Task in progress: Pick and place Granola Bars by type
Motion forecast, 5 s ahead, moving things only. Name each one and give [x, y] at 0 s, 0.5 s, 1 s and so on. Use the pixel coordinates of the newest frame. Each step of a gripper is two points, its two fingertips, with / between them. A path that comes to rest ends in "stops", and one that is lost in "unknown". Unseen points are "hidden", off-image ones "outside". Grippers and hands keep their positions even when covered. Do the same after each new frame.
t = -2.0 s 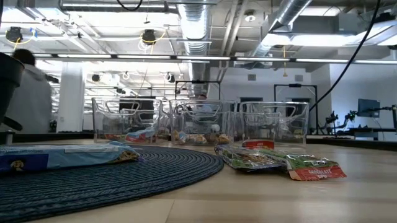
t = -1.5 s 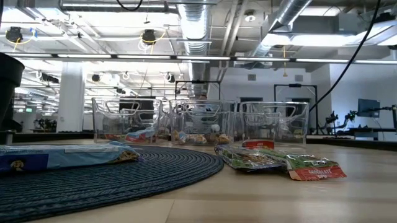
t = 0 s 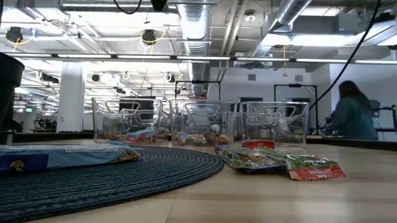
light blue and brown granola bar: hidden hidden hidden hidden hidden [188, 2] [218, 24] [259, 41] [269, 68] [262, 104] [253, 122]
robot's left gripper: outside outside outside outside outside [178, 15]/[178, 3] [168, 30]/[167, 21] [171, 26]/[171, 17] [177, 19]/[179, 8] [178, 18]/[181, 4] [178, 18]/[182, 4]
robot's right gripper: outside outside outside outside outside outside [218, 15]/[218, 15] [255, 35]/[255, 35] [264, 62]/[264, 62] [256, 99]/[256, 99] [242, 118]/[242, 118]

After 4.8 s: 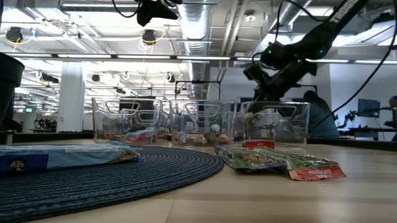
light blue and brown granola bar: [253, 116] [253, 129] [253, 137] stops
robot's left gripper: [178, 18]/[182, 4] [178, 19]/[182, 5] [178, 19]/[182, 6] [176, 22]/[180, 9] [172, 26]/[175, 15] [170, 24]/[170, 10] [165, 28]/[165, 15] [160, 32]/[158, 21] stops
robot's right gripper: [245, 113]/[245, 113] [242, 116]/[244, 118] [243, 109]/[249, 116] [248, 35]/[250, 44] outside/[291, 13] [292, 27]/[290, 42] [248, 60]/[250, 77] [228, 104]/[238, 118] [227, 132]/[242, 140] [216, 125]/[241, 138] [183, 104]/[204, 121]

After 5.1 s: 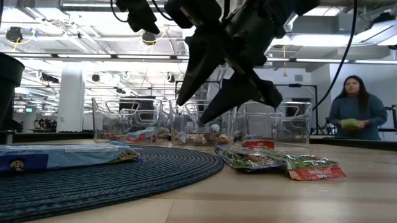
green foil granola bar: [247, 158] [267, 158] [287, 157] [306, 157] [301, 155] [303, 156] [305, 156] [290, 151] [275, 146] [261, 120] [246, 88]
green and red chocolate granola bar: [296, 162] [315, 161] [334, 161] [352, 161] [357, 161] [358, 161] [359, 161] [360, 159] stops
robot's left gripper: [159, 33]/[156, 22] [159, 33]/[156, 23] [159, 33]/[156, 23] [159, 33]/[156, 23] [160, 33]/[158, 23] [160, 33]/[157, 24] [159, 34]/[156, 24] [158, 36]/[156, 27] [158, 37]/[157, 27] [158, 38]/[158, 29] [158, 39]/[158, 31]
robot's right gripper: [182, 104]/[201, 120] [204, 126]/[222, 137] [228, 139]/[244, 147] [279, 152]/[292, 152] [273, 140]/[296, 142] [276, 142]/[305, 144] [277, 161]/[301, 161] [281, 160]/[291, 159] [247, 146]/[256, 147] [213, 113]/[220, 116] [193, 64]/[198, 69]

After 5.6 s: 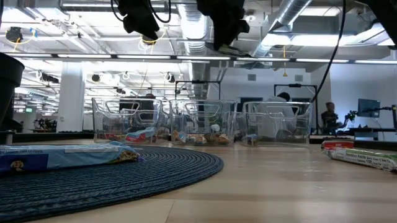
green foil granola bar: [228, 50] [251, 59] [261, 86] [269, 97] [273, 138] [279, 141] stops
robot's left gripper: [157, 39]/[158, 31] [157, 40]/[159, 32] [156, 41]/[159, 33] [156, 41]/[160, 33] [157, 41]/[160, 32] [157, 41]/[160, 32] [160, 38]/[164, 29] [161, 37]/[164, 29] [161, 24]/[156, 11] [163, 54]/[152, 44] [143, 53]/[136, 47]
robot's right gripper: [216, 50]/[220, 53] [237, 59]/[240, 60] [251, 87]/[256, 88] [256, 99]/[262, 99] [253, 95]/[263, 97] [265, 22]/[271, 31] outside outside outside outside [169, 10]/[171, 27]

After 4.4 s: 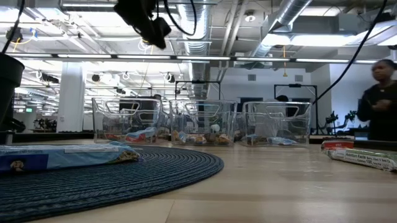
blue Quaker granola bar: [67, 157] [67, 157] [67, 157] [67, 157] [67, 156] [65, 155] [63, 155] [79, 144] [133, 112] [206, 63] [247, 65]
robot's left gripper: [164, 47]/[153, 36] [145, 57]/[137, 51] [132, 42]/[129, 37] [128, 41]/[125, 36] stops
robot's right gripper: outside outside/[186, 13] [144, 56]/[142, 69] [93, 90]/[92, 98] [85, 125]/[82, 124] [91, 154]/[87, 148] [102, 159]/[101, 157] [99, 137]/[99, 137] [170, 128]/[170, 130] [220, 59]/[223, 62] [259, 54]/[266, 55]

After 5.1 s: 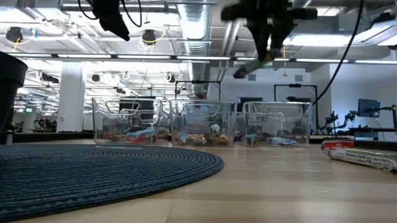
blue Quaker granola bar: [256, 65] [268, 89] [257, 103] [264, 138] stops
robot's left gripper: [129, 40]/[128, 35] [129, 41]/[129, 35] [131, 39]/[132, 33] [138, 41]/[140, 34] [148, 42]/[151, 34] [154, 39]/[156, 31] [163, 46]/[164, 38] [167, 52]/[167, 45] [165, 53]/[164, 46] [162, 55]/[160, 48] [160, 56]/[158, 49]
robot's right gripper: [262, 60]/[269, 60] [271, 86]/[278, 85] [257, 100]/[263, 99] [261, 103]/[275, 101] [253, 78]/[267, 77] [279, 47]/[287, 50] [347, 15]/[350, 29] outside outside outside outside

